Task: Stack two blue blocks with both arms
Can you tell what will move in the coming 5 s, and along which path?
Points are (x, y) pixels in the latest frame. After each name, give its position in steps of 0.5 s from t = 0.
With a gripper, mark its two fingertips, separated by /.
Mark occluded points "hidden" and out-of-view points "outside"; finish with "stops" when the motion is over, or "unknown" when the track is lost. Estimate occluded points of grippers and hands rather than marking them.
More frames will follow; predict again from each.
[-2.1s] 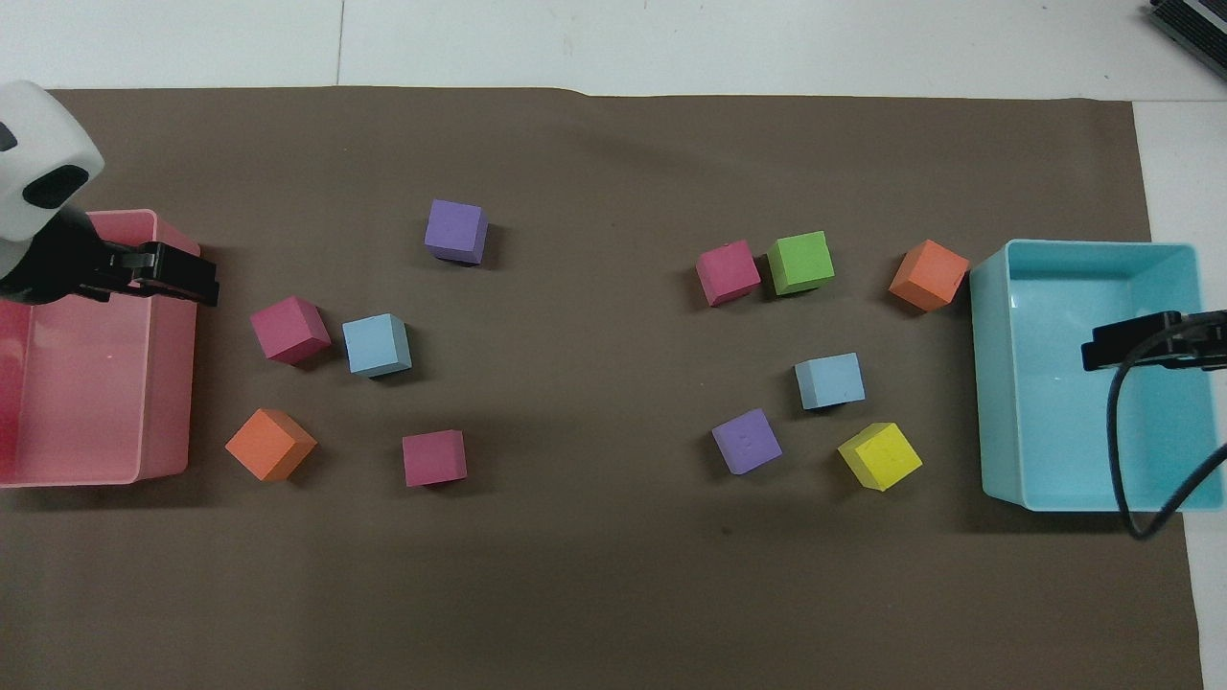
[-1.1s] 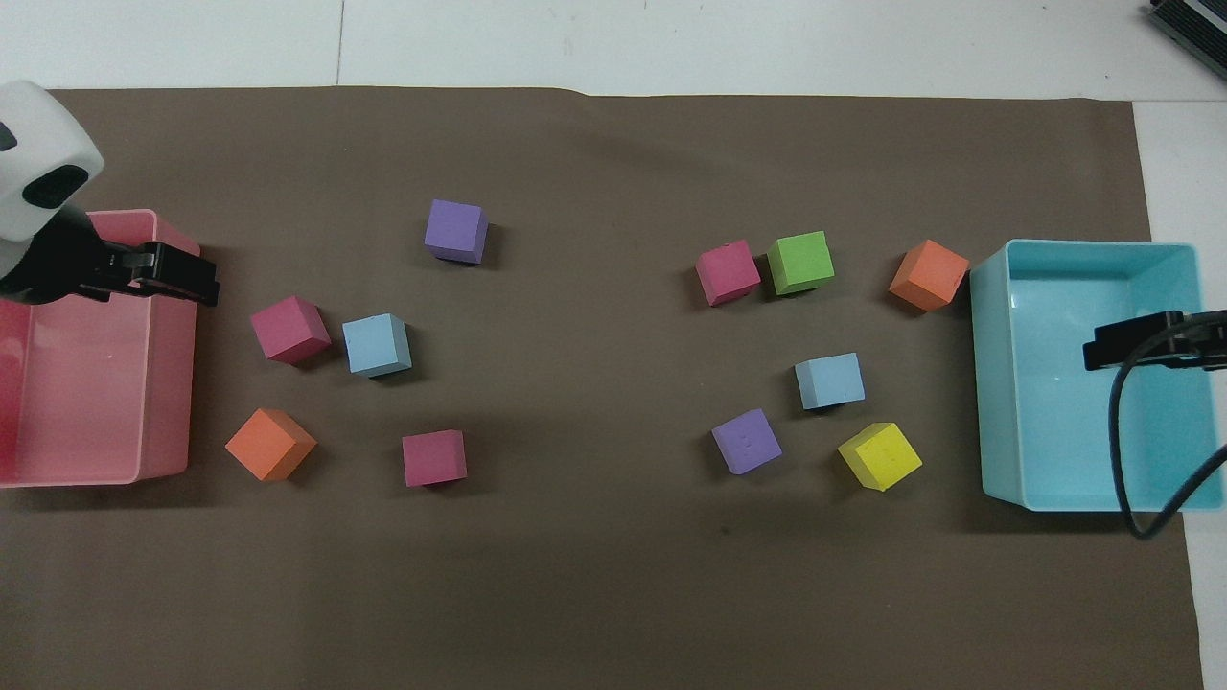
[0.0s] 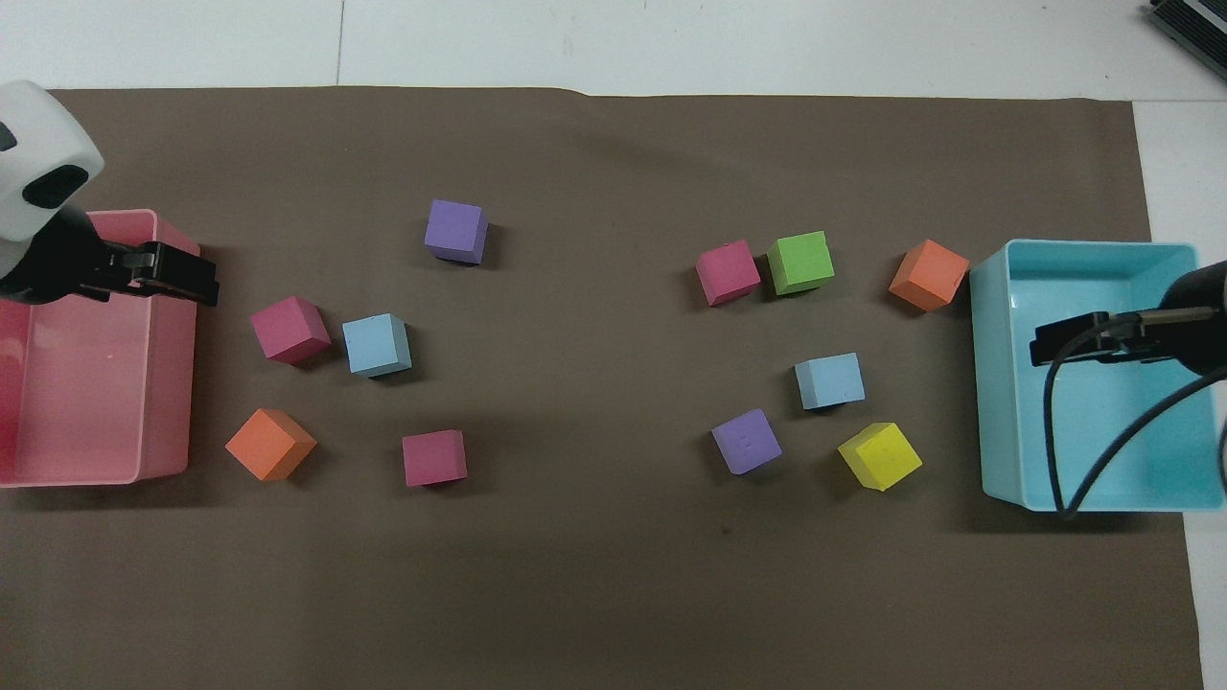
light blue block: (830, 380) (830, 380) (830, 380) (830, 380) (830, 380) (830, 380) (824, 380) (830, 368) (823, 344) (732, 338) (650, 339)
robot's right gripper: (1138, 349)/(1037, 352) (999, 357)/(917, 364) (911, 366)/(838, 372) (889, 369)/(820, 375) (866, 371)/(801, 379) (853, 379)/(788, 388) (842, 382)/(801, 387) (849, 368)/(807, 374) (850, 349)/(803, 354) (756, 342)/(708, 346) (655, 343)/(610, 342)

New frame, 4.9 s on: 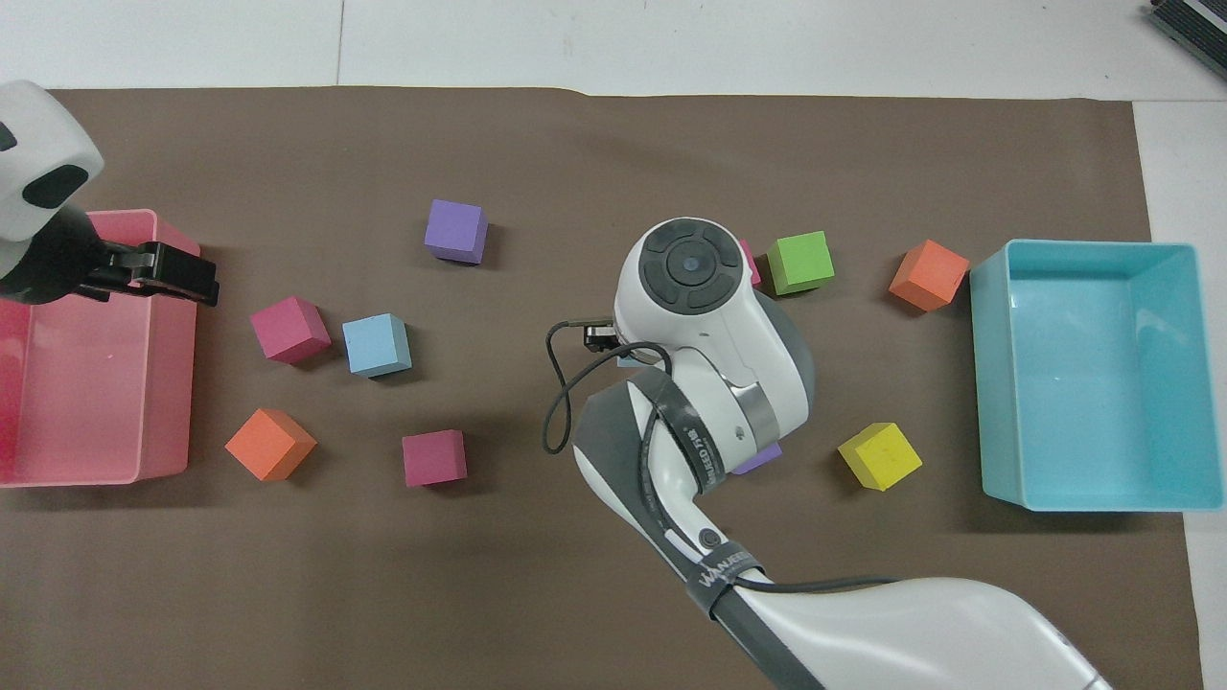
light blue block: (650, 339) hidden hidden hidden hidden hidden hidden (598, 358) stops
robot's right gripper: (669, 344)/(623, 343) (615, 345)/(571, 345) (616, 350)/(573, 350) (617, 359)/(575, 361) (621, 360)/(574, 364) (629, 350)/(561, 355) (650, 328)/(575, 329) (684, 324)/(606, 316) (699, 318)/(636, 306) (712, 326)/(669, 312) (681, 346)/(665, 340)

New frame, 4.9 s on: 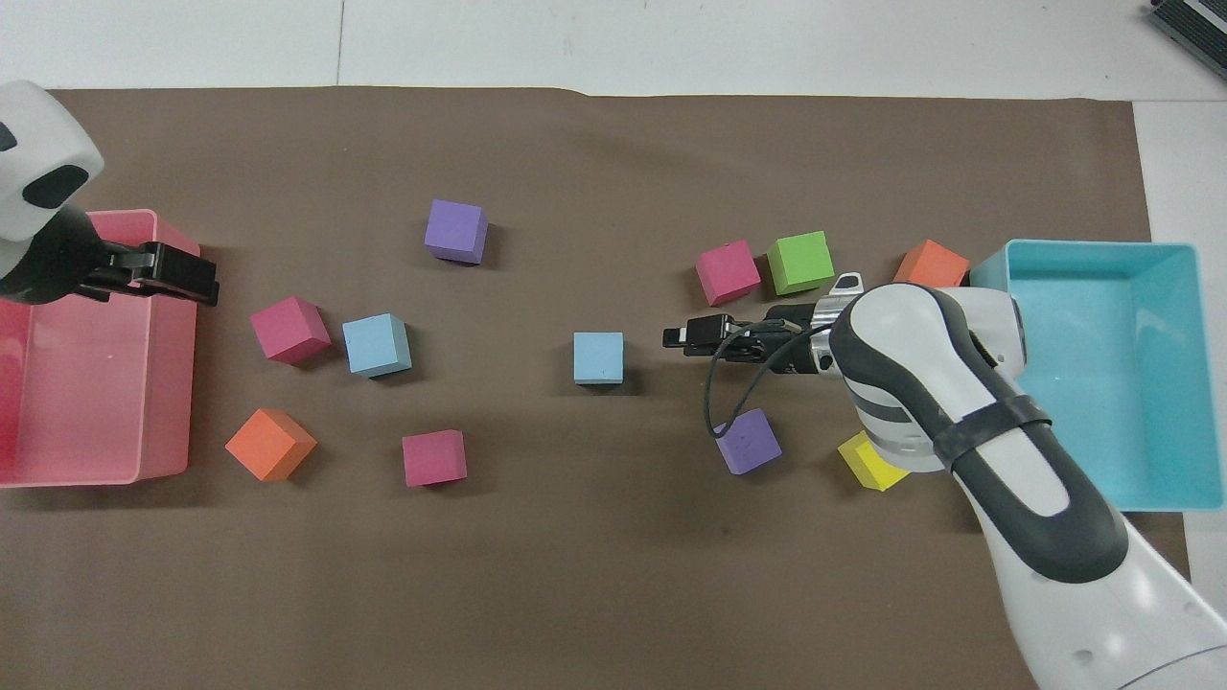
light blue block: (378, 345) (378, 345) (378, 345) (378, 345) (378, 345) (378, 345) (378, 345) (377, 346) (371, 350) (385, 346) (463, 342)
robot's left gripper: (203, 291)/(101, 288) (203, 291)/(101, 288) (214, 297)/(111, 293) (214, 305)/(112, 301) (229, 271)/(129, 275) (329, 271)/(246, 272) (383, 297)/(313, 299) (387, 324)/(318, 327) (383, 332)/(341, 335) (386, 318)/(347, 320) (472, 319)/(432, 320)
robot's right gripper: (684, 345)/(664, 337) (669, 355)/(669, 355) (660, 357)/(660, 357) stops

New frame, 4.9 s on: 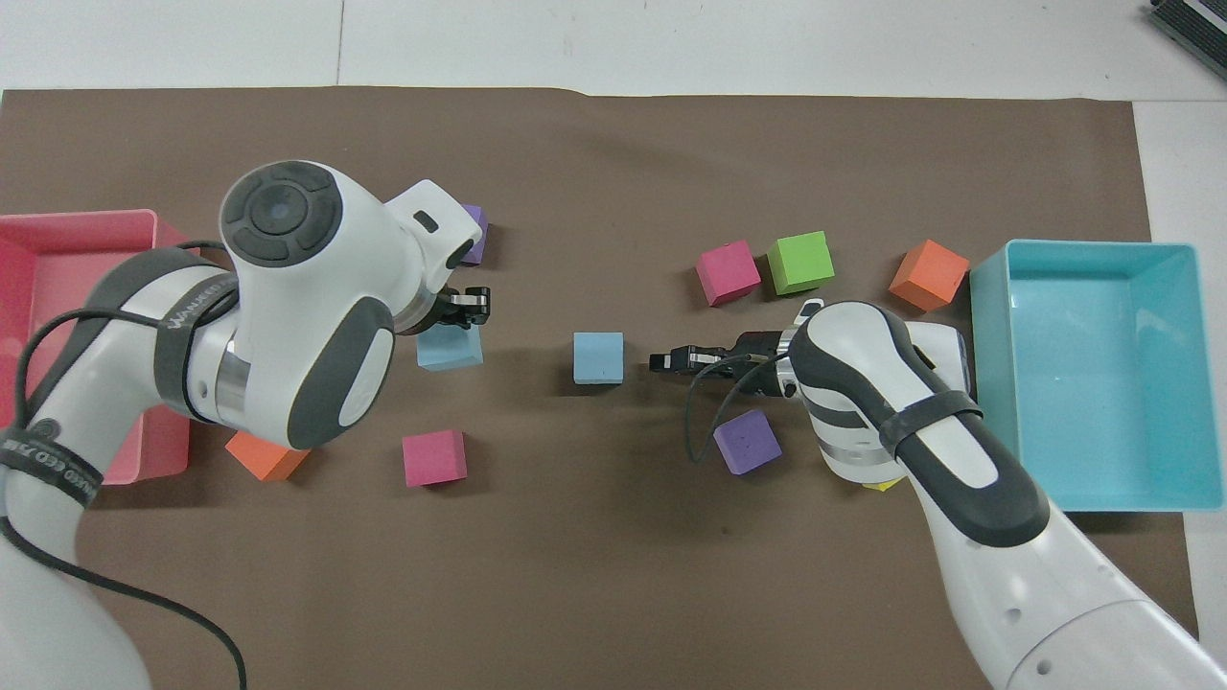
light blue block: (449, 339) (548, 360) (591, 351) stops
robot's left gripper: (456, 314)/(415, 315) (561, 339)/(521, 340) (605, 332)/(566, 333) (621, 330)/(582, 331) (619, 332)/(581, 333) (613, 329)/(576, 331) (613, 330)/(575, 332) (628, 327)/(555, 330) (600, 316)/(524, 323) (476, 335)/(389, 339) (351, 354)/(261, 349)
robot's right gripper: (652, 362)/(651, 362) (652, 362)/(651, 362) (652, 362)/(652, 362) (652, 364)/(652, 364) (652, 364)/(652, 364) (652, 364)/(652, 364) (652, 364)/(652, 364) (652, 364)/(652, 364) (652, 364)/(652, 364) (669, 352)/(666, 351) (715, 339)/(679, 341)

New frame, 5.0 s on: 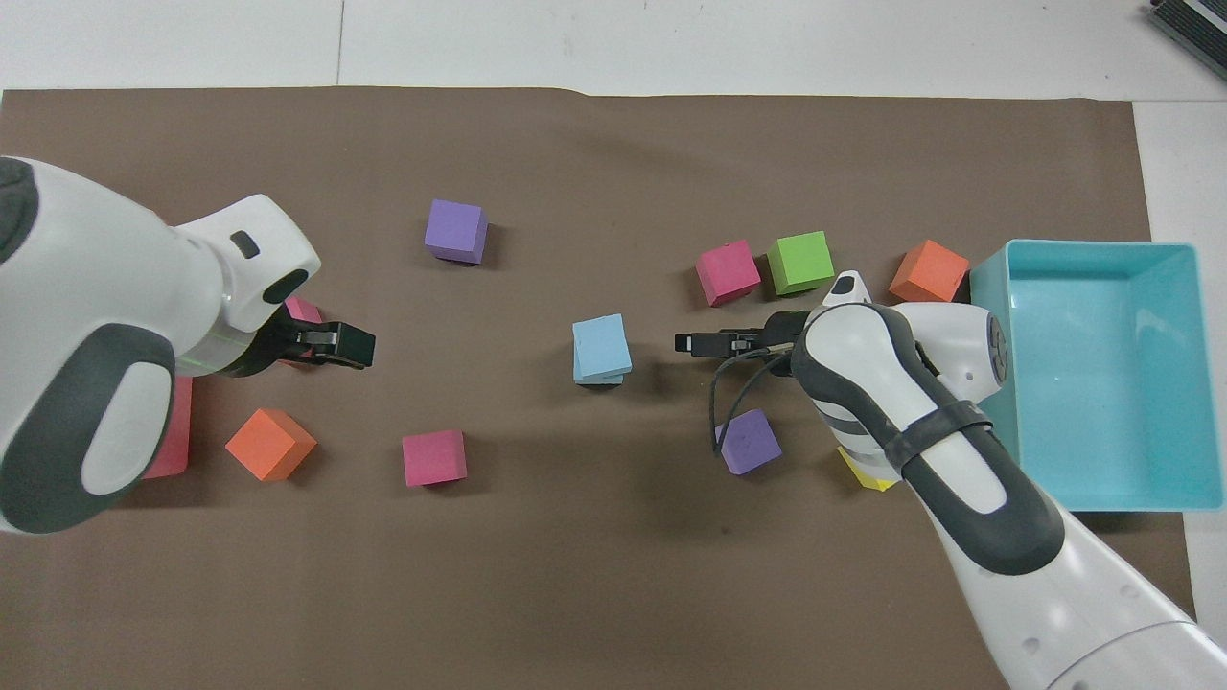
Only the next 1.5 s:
robot's left gripper: (351, 354)/(261, 349) (211, 319)/(114, 321) (133, 295)/(25, 294) (107, 305)/outside
robot's right gripper: (715, 339)/(679, 341) (758, 325)/(712, 335) (803, 327)/(745, 340) (897, 319)/(826, 326)

